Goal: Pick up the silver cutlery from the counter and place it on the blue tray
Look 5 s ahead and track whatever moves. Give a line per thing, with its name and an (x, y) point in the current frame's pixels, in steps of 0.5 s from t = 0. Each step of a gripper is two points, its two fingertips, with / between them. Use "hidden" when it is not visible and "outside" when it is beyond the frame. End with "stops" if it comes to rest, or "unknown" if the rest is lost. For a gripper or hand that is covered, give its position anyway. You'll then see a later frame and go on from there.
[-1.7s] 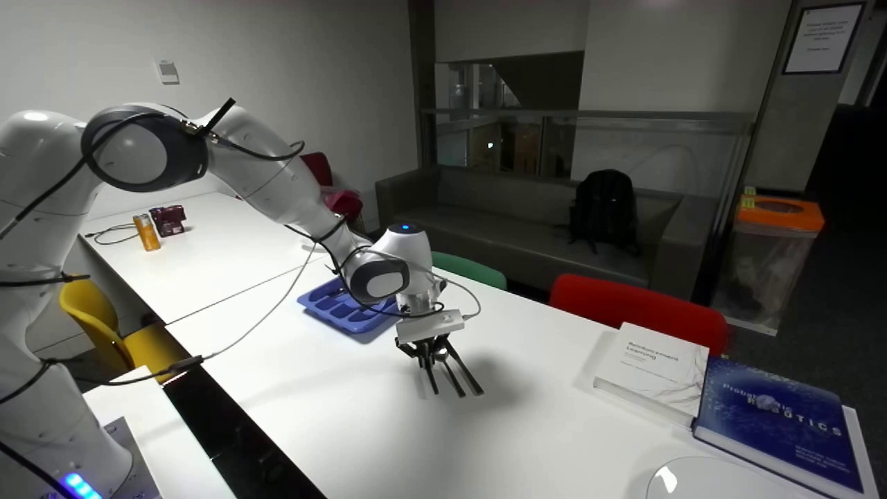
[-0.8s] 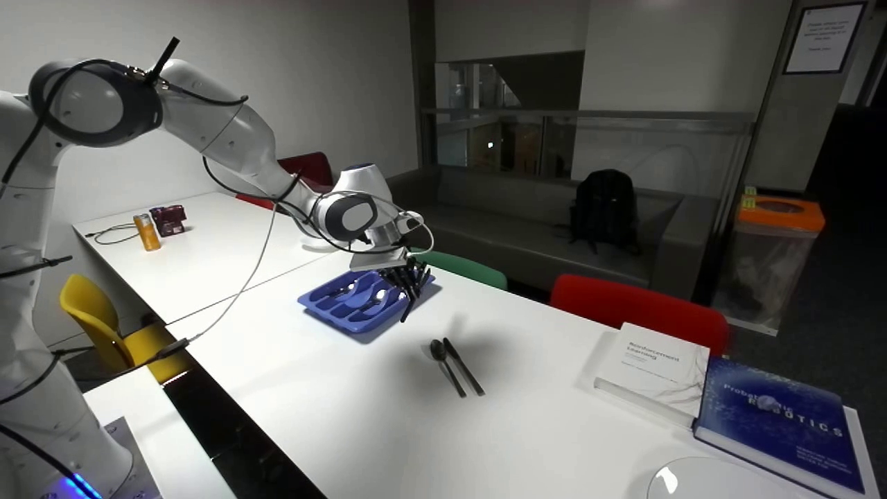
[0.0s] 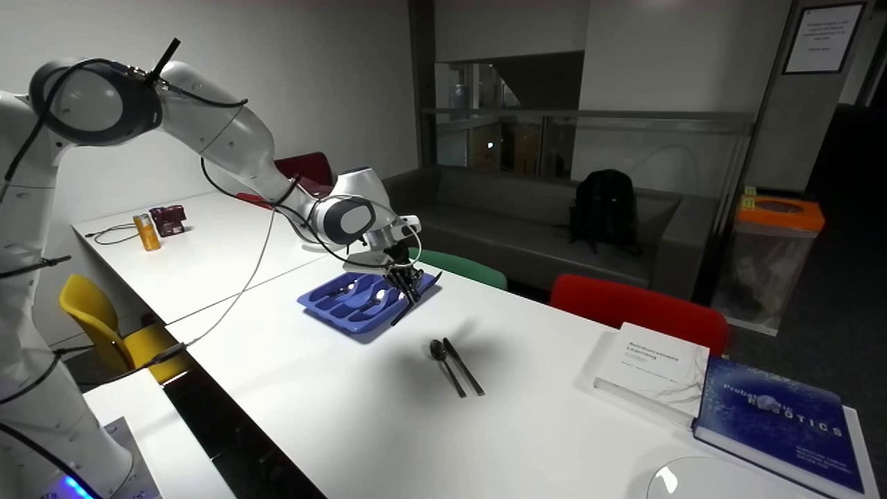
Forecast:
silver fork: (417, 297) (404, 301) (383, 296) (363, 291) (360, 291) (355, 292) (347, 291) (343, 290) stops
gripper: (417, 302)/(414, 302) (408, 305)/(404, 304) (381, 301)/(378, 301) (369, 290)/(366, 289) (370, 291)/(367, 290) (364, 296)/(362, 295) (355, 293)/(353, 292) stops

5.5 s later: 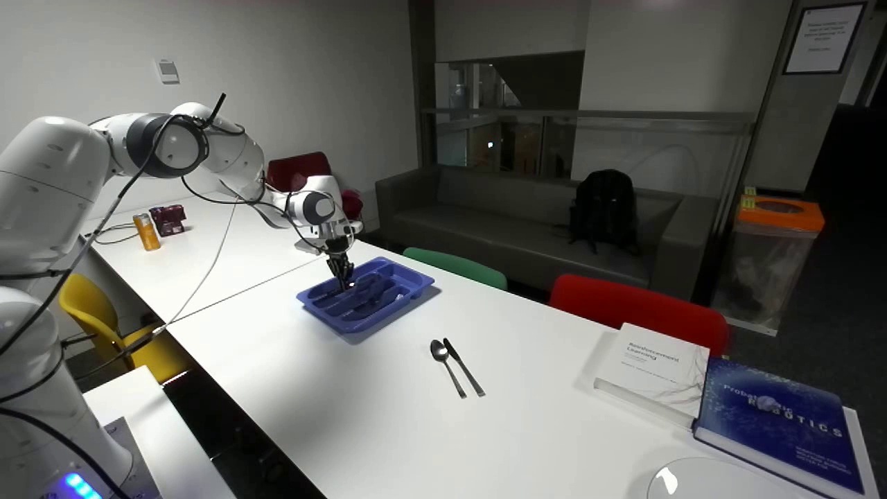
gripper: (348, 290)/(346, 290) (351, 291)/(342, 288) (354, 288)/(339, 283) (362, 277)/(346, 274) (379, 280)/(360, 278) (397, 297)/(372, 298) (411, 311)/(381, 316) (421, 321)/(387, 328) (418, 319)/(385, 326) (417, 321)/(384, 328) (423, 326)/(389, 335)

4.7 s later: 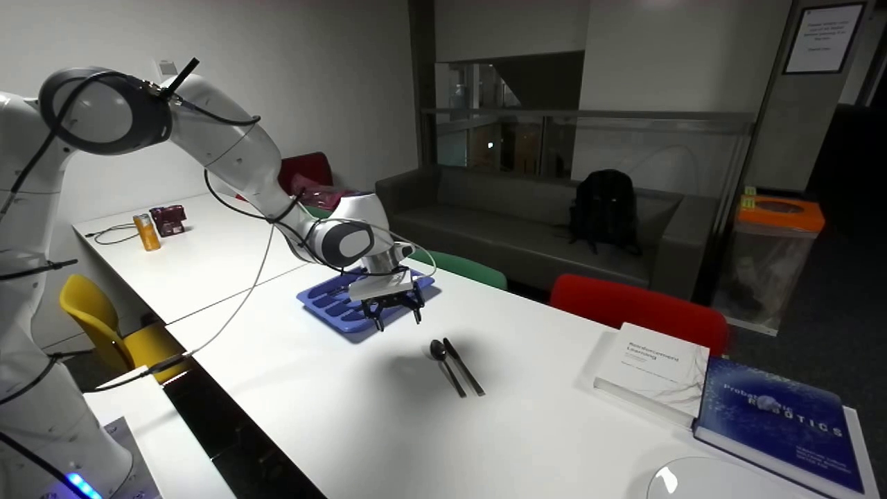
gripper: (418, 323)/(385, 330) (429, 329)/(394, 339) (436, 339)/(400, 349) (440, 347)/(405, 357) (442, 354)/(408, 364) (442, 357)/(408, 366) (446, 357)/(412, 367) (449, 361)/(415, 370) (449, 364)/(415, 373) (451, 367)/(416, 376) (451, 369)/(424, 376)

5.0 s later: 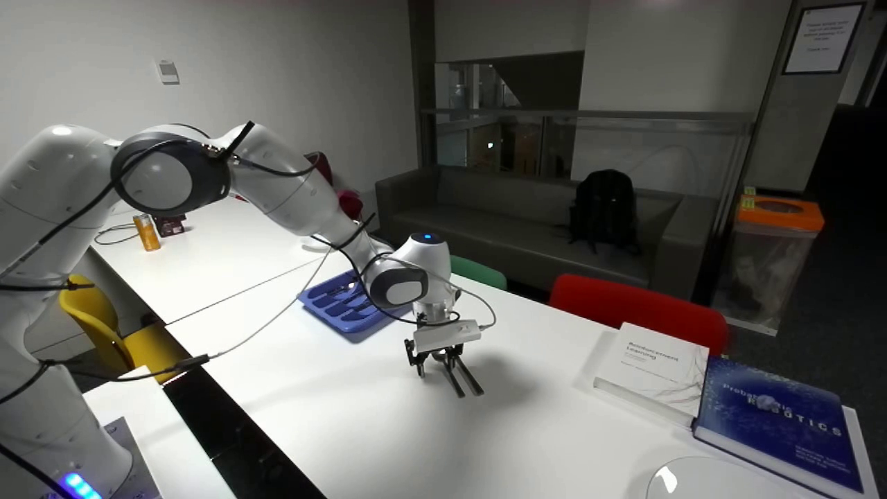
silver spoon: (446, 365) (439, 370) (442, 360) (433, 316) (407, 295) (387, 288) (378, 287) (375, 288) (363, 286) stops
gripper: (451, 369)/(424, 376) (443, 371)/(436, 373) (443, 363)/(440, 364) (437, 321)/(434, 321) (410, 298)/(407, 297) (386, 292)/(384, 292) (381, 291)/(379, 291) (379, 293)/(376, 293) (366, 289)/(364, 288) (362, 288)/(360, 287) (366, 294)/(365, 294)

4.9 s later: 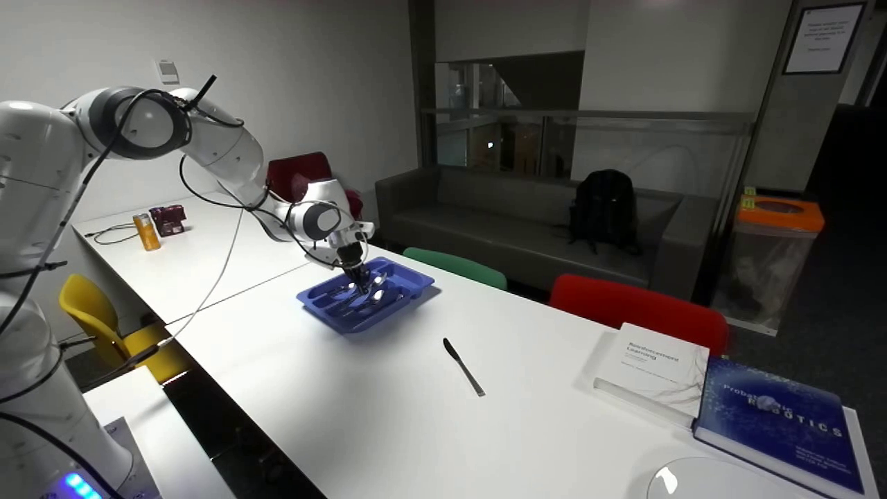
gripper: (366, 294)/(365, 293) (366, 295)/(364, 294) (366, 300)/(365, 300) (373, 299)/(363, 293) (386, 285)/(370, 278) (399, 291)/(373, 289) (412, 311)/(382, 313) (425, 324)/(393, 329) (433, 319)/(400, 326) stops

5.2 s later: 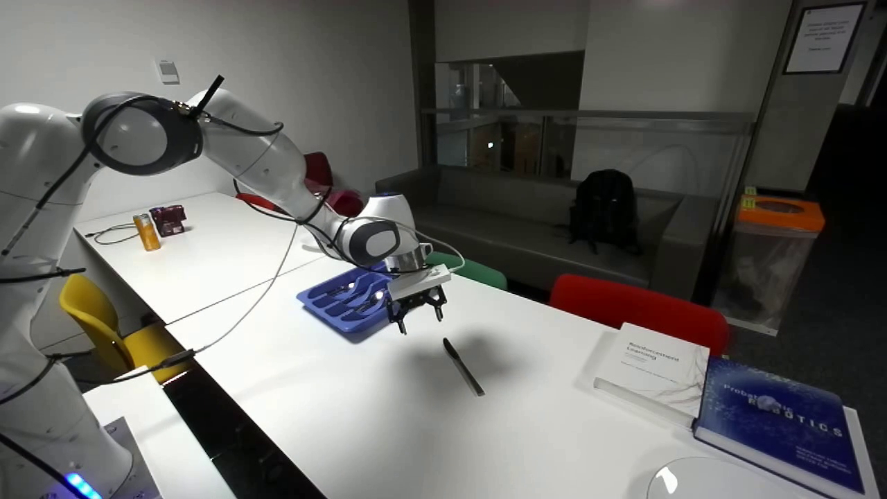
silver knife: (463, 366) (463, 366) (463, 366) (463, 366) (463, 366) (463, 366) (462, 367) (461, 368) (460, 369) (461, 343) (461, 318)
gripper: (439, 321)/(407, 333) (455, 330)/(421, 342) (455, 341)/(421, 353) (457, 351)/(423, 361) (466, 355)/(432, 365) (468, 358)/(435, 368) (469, 363)/(436, 371) (469, 367)/(439, 374) (464, 367)/(452, 370) (460, 367)/(455, 368) (466, 325)/(461, 326)

